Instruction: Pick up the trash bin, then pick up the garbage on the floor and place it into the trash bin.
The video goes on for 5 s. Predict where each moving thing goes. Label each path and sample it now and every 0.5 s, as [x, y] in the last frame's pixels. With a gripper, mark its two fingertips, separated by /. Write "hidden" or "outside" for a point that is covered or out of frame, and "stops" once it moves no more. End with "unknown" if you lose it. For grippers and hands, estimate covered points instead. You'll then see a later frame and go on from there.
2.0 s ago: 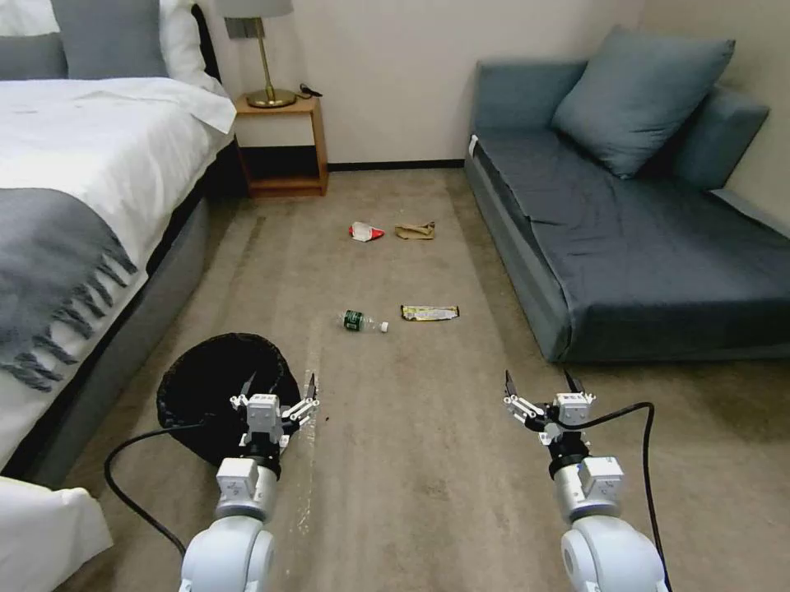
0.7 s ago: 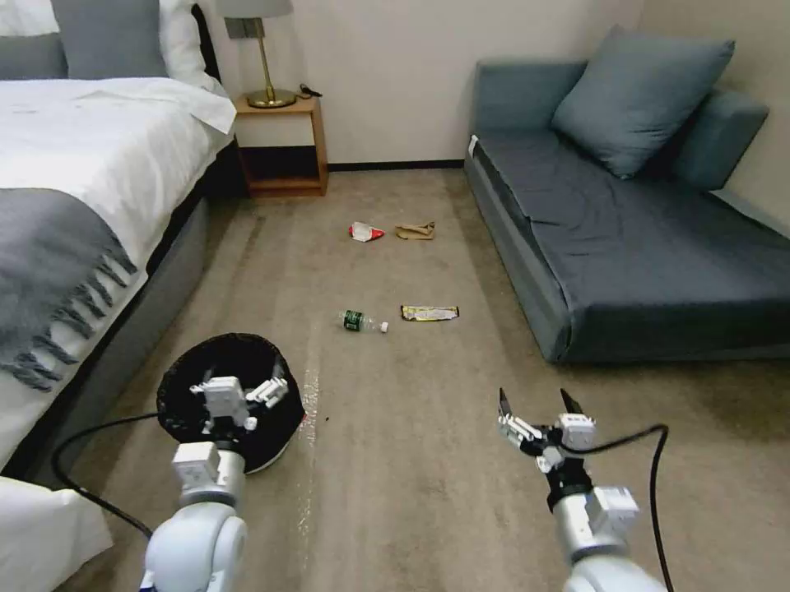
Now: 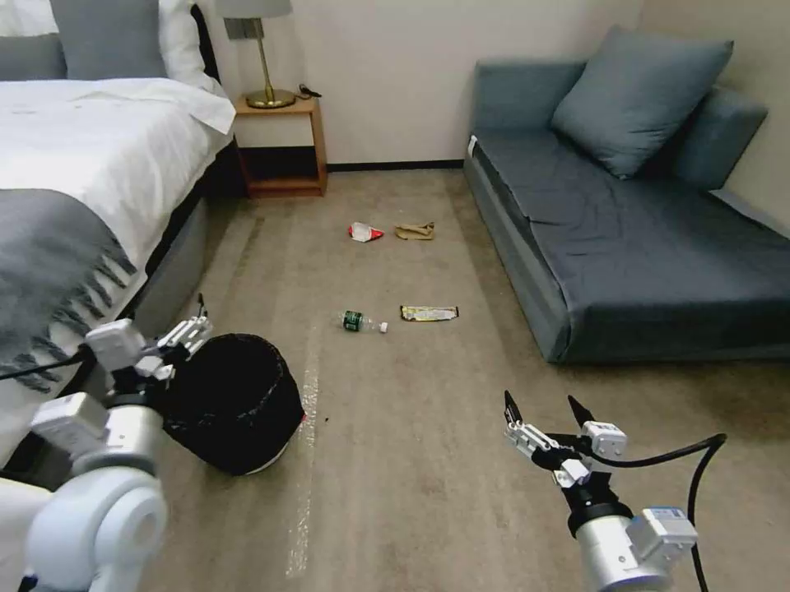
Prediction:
black lined trash bin: [231, 402] [231, 402] [231, 402] [231, 402] [231, 402] [231, 402] [233, 403] [231, 401] [223, 393] [211, 394] [203, 415]
robot's left gripper: [136, 322]/[201, 303] [138, 351]/[203, 332] [132, 376]/[186, 351] [131, 406]/[180, 375] [144, 428]/[186, 396] [160, 418]/[190, 396] [183, 411]/[190, 406] [176, 413]/[179, 411] [166, 387]/[169, 385] [145, 384]/[149, 382] [135, 410]/[139, 408]
robot's right gripper: [572, 400]/[509, 394] [569, 399]/[507, 394] [580, 395]/[520, 389] [577, 391]/[519, 385] [575, 391]/[518, 383] [565, 394]/[509, 387] [563, 396]/[507, 389] [564, 399]/[507, 392] [556, 403]/[499, 400] [559, 400]/[502, 398] [553, 399]/[496, 397]

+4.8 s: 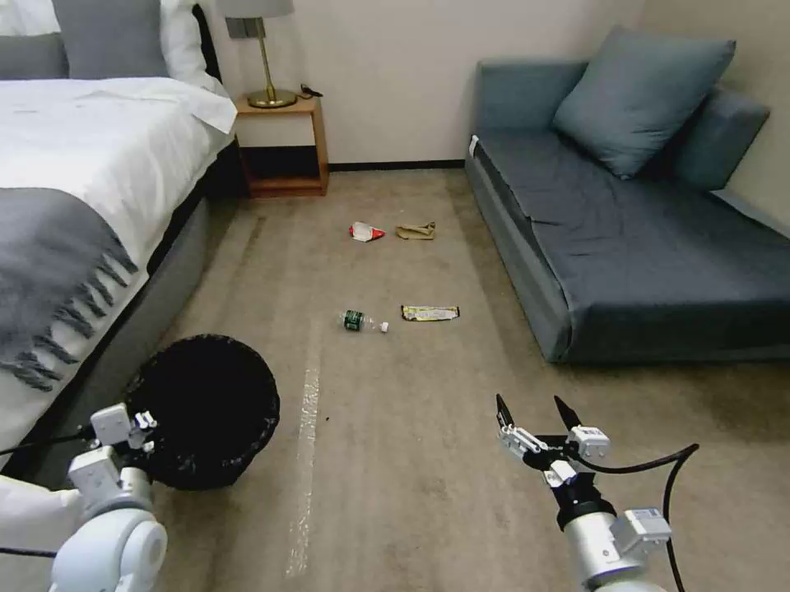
clear plastic bottle with green label: [363, 322] [363, 322] [362, 324] [362, 326] [360, 336] [359, 347] [358, 362] [355, 381] [353, 403] [350, 428] [347, 454]
yellow and silver snack wrapper: [430, 313] [430, 313] [430, 315] [431, 317] [431, 326] [432, 336] [433, 351] [435, 367] [435, 388] [437, 410] [440, 433]
robot's left gripper: [135, 402]/[140, 401] [137, 412]/[141, 411] [141, 410]/[145, 408] [141, 412]/[145, 410] [141, 412]/[145, 410] [140, 412]/[145, 411] [140, 412]/[145, 410] [140, 415]/[144, 414] stops
robot's right gripper: [557, 400]/[501, 397] [551, 399]/[494, 397] [552, 400]/[497, 398] [552, 403]/[496, 401] [550, 405]/[495, 403] [548, 405]/[493, 403] [546, 404]/[491, 403] [545, 407]/[491, 407] [543, 411]/[488, 411] [539, 411]/[485, 411] [531, 409]/[477, 409]

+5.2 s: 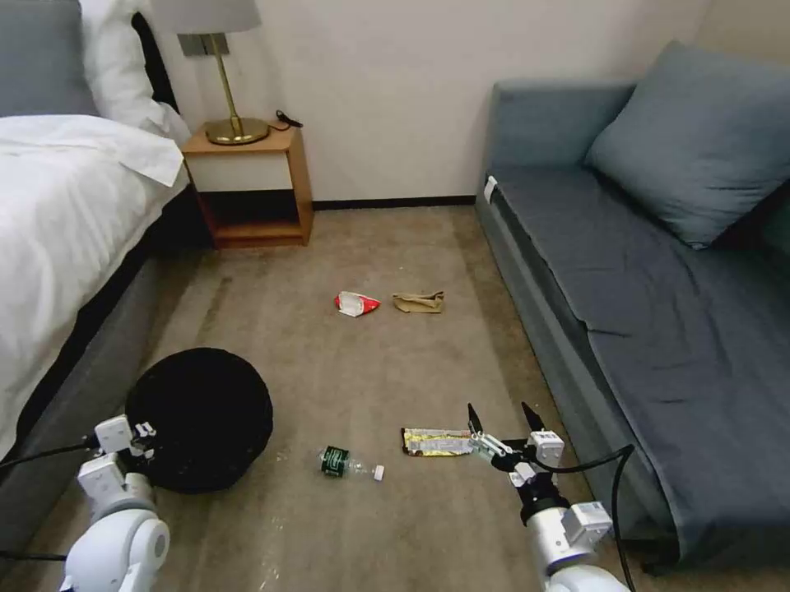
black lined trash bin: [199, 419] [195, 424] [192, 429] [187, 433] [178, 437] [169, 440] [165, 442] [165, 442] [164, 443] [167, 439] [171, 432]
clear plastic bottle with green label: [347, 464] [347, 464] [347, 464] [347, 464] [347, 464] [347, 464] [347, 461] [346, 458] [346, 454] [311, 437] [254, 412]
robot's left gripper: [134, 414]/[139, 413] [132, 412]/[136, 411] [124, 413]/[128, 411] [121, 431]/[125, 429] [119, 436]/[123, 435] [94, 434]/[98, 432] [81, 438]/[85, 436] [88, 436]/[93, 435] [91, 436]/[96, 434] [92, 438]/[97, 436] [98, 431]/[102, 430]
robot's right gripper: [525, 406]/[473, 407] [524, 393]/[472, 397] [521, 365]/[473, 380] [469, 345]/[434, 374] [382, 347]/[358, 383] [347, 420]/[334, 464] [337, 433]/[324, 476] [348, 431]/[337, 471] [345, 444]/[340, 463] [347, 442]/[344, 454] [320, 374]/[314, 386]

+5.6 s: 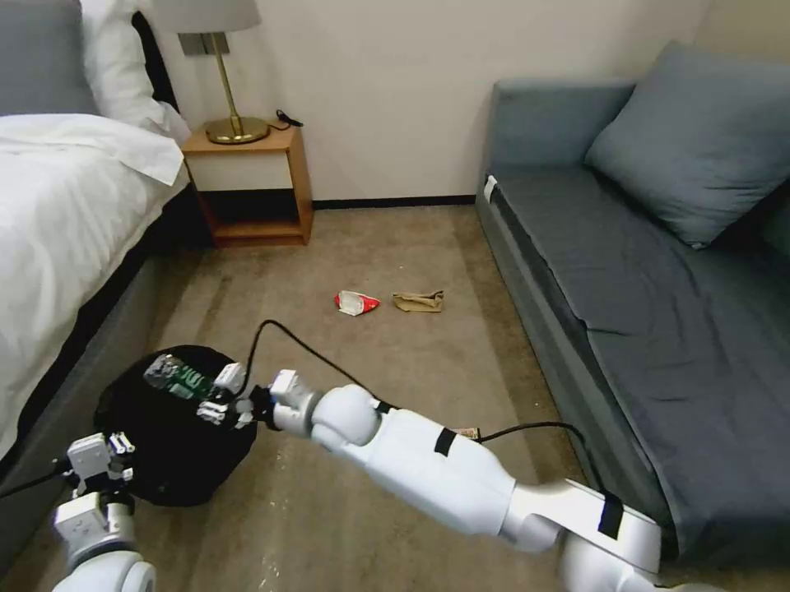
clear plastic bottle with green label: [185, 381] [198, 390] [207, 423] [200, 455] [203, 451] [201, 453] stops
robot's right gripper: [191, 384]/[181, 399] [209, 384]/[199, 398] [217, 385]/[191, 421] [191, 368]/[153, 422] [336, 363]/[318, 408] [416, 389]/[403, 429] [438, 406]/[426, 444] [450, 413]/[437, 449] [443, 409]/[429, 445] [451, 417]/[438, 454] [451, 424]/[439, 460]

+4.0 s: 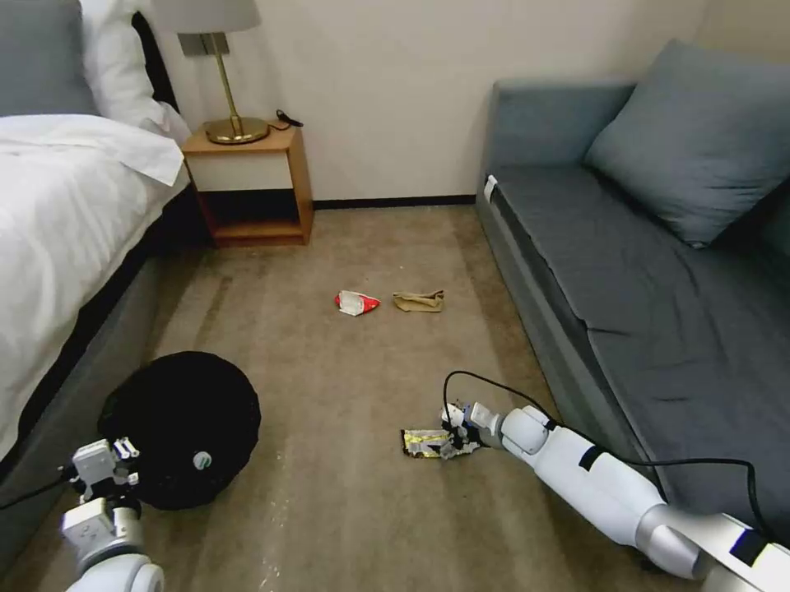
robot's right gripper: [443, 409]/[429, 445] [451, 417]/[438, 454] [451, 424]/[439, 460] [450, 429]/[439, 460] [450, 428]/[443, 458] [447, 432]/[443, 452] [451, 424]/[445, 459] [456, 414]/[451, 449] [455, 424]/[450, 460] [461, 423]/[457, 458] [462, 425]/[459, 459]

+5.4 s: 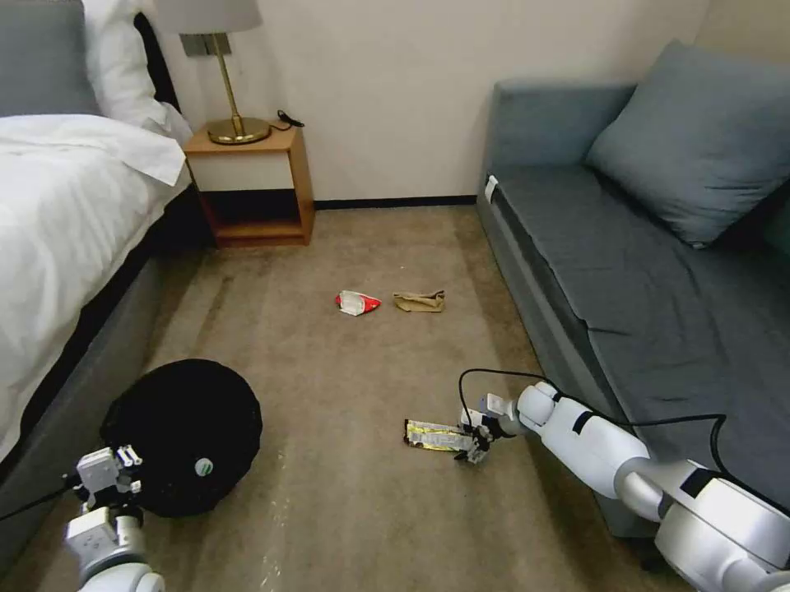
black lined trash bin: [181, 437] [181, 438] [181, 438] [181, 435] [194, 418] [206, 396] [216, 392] [215, 392] [207, 393] [198, 394] [192, 395]
clear plastic bottle with green label: [202, 462] [202, 462] [204, 464] [202, 460] [212, 443] [223, 421] [235, 417] [236, 417] [228, 417] [220, 418] [214, 418]
yellow and silver snack wrapper: [442, 437] [444, 430] [443, 437] [426, 413] [344, 376] [232, 356] [194, 354] [206, 376] [209, 386] [211, 397] [209, 400]
robot's left gripper: [113, 429]/[117, 428] [113, 430]/[117, 429] [114, 431]/[118, 430] [113, 428]/[117, 427] [126, 407]/[130, 406] [140, 383]/[144, 382] [148, 380]/[152, 379] [147, 381]/[151, 380] [144, 382]/[148, 381] [134, 386]/[138, 385] [117, 387]/[121, 385]
robot's right gripper: [462, 425]/[459, 457] [464, 423]/[462, 440] [464, 436]/[464, 436] [447, 418]/[447, 418] [370, 385]/[370, 385] [264, 371]/[264, 372] [226, 371]/[226, 371] [237, 389]/[237, 389] [247, 376]/[238, 397] [255, 361]/[234, 406] [341, 315]/[310, 345]

